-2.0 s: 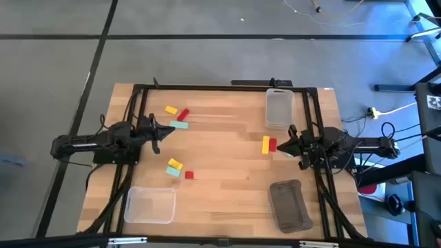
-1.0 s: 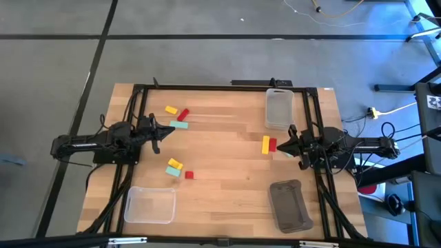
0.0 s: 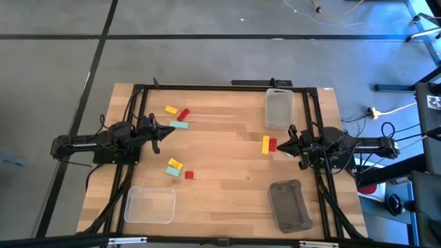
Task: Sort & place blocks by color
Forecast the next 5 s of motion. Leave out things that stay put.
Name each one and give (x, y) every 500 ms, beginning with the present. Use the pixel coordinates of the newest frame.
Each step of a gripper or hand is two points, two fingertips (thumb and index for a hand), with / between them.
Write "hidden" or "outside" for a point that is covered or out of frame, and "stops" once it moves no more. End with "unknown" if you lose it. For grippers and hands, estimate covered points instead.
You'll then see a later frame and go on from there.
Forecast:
robot's left gripper: (175, 129)/(175, 129) (175, 129)/(175, 129) (175, 129)/(175, 129) (166, 118)/(166, 118) (165, 109)/(165, 111) (169, 122)/(174, 129) (173, 120)/(173, 130) (176, 123)/(174, 132) (175, 125)/(173, 134) (174, 118)/(172, 127) (174, 121)/(172, 130)

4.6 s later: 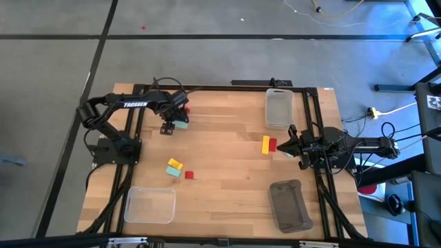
long teal block: (178, 125) (178, 125) (178, 125) (176, 117) (186, 99) (192, 110) (193, 112) (193, 112) (193, 112) (195, 116) (206, 118)
hand on the right: outside outside outside outside outside outside outside (79, 161)/(79, 172) (98, 71)/(103, 82) (110, 41)/(117, 48) (131, 10)/(139, 17)
robot's left gripper: (175, 117)/(173, 127) (174, 122)/(172, 130) (172, 124)/(172, 128) (171, 115)/(171, 119) (185, 100)/(187, 104) (195, 120)/(195, 124) (194, 118)/(194, 123) (194, 118)/(194, 123) (194, 118)/(194, 123) (194, 120)/(194, 125) (208, 124)/(208, 129)
robot's right gripper: (277, 149)/(277, 148) (277, 149)/(277, 148) (277, 149)/(277, 148) (277, 149)/(277, 148) (277, 149)/(277, 148) (277, 149)/(277, 148) (278, 147)/(278, 146) (307, 118)/(306, 117) (255, 114)/(255, 113) (231, 119)/(232, 117) (218, 126)/(220, 113)

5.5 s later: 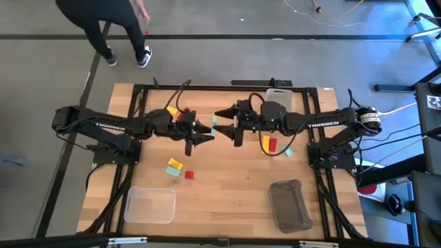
long teal block: (214, 126) (214, 125) (214, 125) (233, 124) (253, 122) (265, 118) (276, 114) (283, 111) (281, 114) (278, 117) (276, 119)
hand on the right: (139, 18)/(147, 24) (134, 28)/(139, 31) outside outside outside outside outside outside outside outside outside
robot's left gripper: (215, 132)/(215, 137) (215, 130)/(215, 135) (215, 130)/(215, 135) (202, 118)/(202, 125) (182, 106)/(181, 115) (182, 105)/(182, 114) (181, 104)/(182, 113) (181, 103)/(182, 112) (181, 103)/(182, 112) (181, 103)/(182, 112) (182, 107)/(182, 116)
robot's right gripper: (213, 127)/(215, 114) (210, 126)/(211, 118) (211, 126)/(211, 121) (224, 125)/(225, 120) (252, 122)/(253, 116) (255, 117)/(256, 112) (272, 95)/(277, 92) (277, 108)/(282, 107) (275, 112)/(282, 111) (278, 108)/(285, 106) (265, 113)/(264, 106)

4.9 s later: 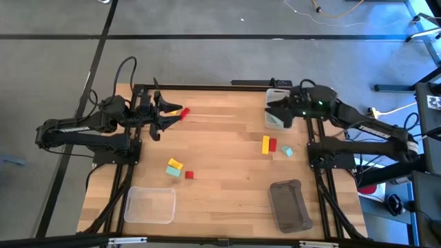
small teal block: (287, 151) (287, 151) (287, 151) (287, 151) (287, 151) hidden hidden hidden (255, 130) (252, 120) (258, 112)
hand on the right: outside outside outside outside outside outside outside (21, 33)/(19, 38) (13, 75)/(14, 81) outside outside
hand on the left: outside outside outside outside outside outside outside (89, 27)/(96, 27) (85, 78)/(91, 76) (69, 123)/(77, 121) outside
robot's right gripper: (265, 110)/(267, 105) (265, 113)/(265, 105) (265, 113)/(265, 105) (273, 147)/(277, 145) (285, 149)/(292, 144) (283, 155)/(289, 149) (284, 155)/(290, 150) (278, 149)/(282, 145) (249, 130)/(249, 126) (249, 127)/(249, 123) (254, 114)/(256, 110)

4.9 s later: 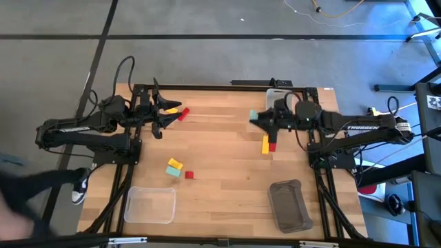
small teal block: (254, 116) (276, 96) (279, 107) (280, 113) hidden hidden hidden hidden hidden hidden hidden
robot's left gripper: (181, 104)/(182, 113) (181, 104)/(182, 112) (181, 103)/(182, 112) (181, 103)/(182, 112) (181, 103)/(182, 112) (182, 105)/(182, 114) (182, 106)/(182, 115) (186, 123)/(185, 132) (171, 161)/(168, 170) (174, 167)/(170, 175) (174, 167)/(171, 175)
robot's right gripper: (250, 120)/(252, 115) (274, 103)/(279, 100) (277, 111)/(282, 109) (276, 112)/(282, 110) (276, 111)/(286, 105) (247, 119)/(252, 110) (244, 127)/(246, 115) stops

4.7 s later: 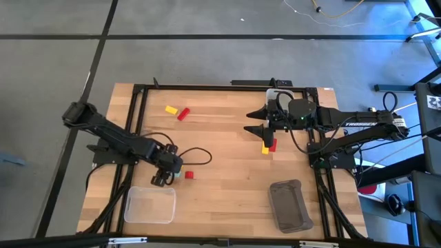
thick teal block: (173, 172) hidden hidden (185, 147) (196, 124) (201, 119) (207, 121) (215, 124) (224, 127) (235, 125) (246, 124)
robot's left gripper: (174, 167)/(170, 175) (174, 167)/(171, 175) (173, 168)/(171, 173) (180, 157)/(179, 163) (196, 118)/(197, 123) (200, 120)/(200, 125) (213, 126)/(213, 131) (222, 127)/(222, 132) (222, 128)/(222, 133) (208, 118)/(208, 125) (194, 117)/(194, 124)
robot's right gripper: (244, 128)/(247, 116) (244, 128)/(247, 116) (244, 128)/(247, 116) (245, 127)/(248, 116) (245, 126)/(248, 115) (245, 127)/(248, 115) (222, 129)/(224, 117) (217, 134)/(217, 124) (217, 131)/(217, 125) (232, 129)/(233, 124) (248, 124)/(249, 119)

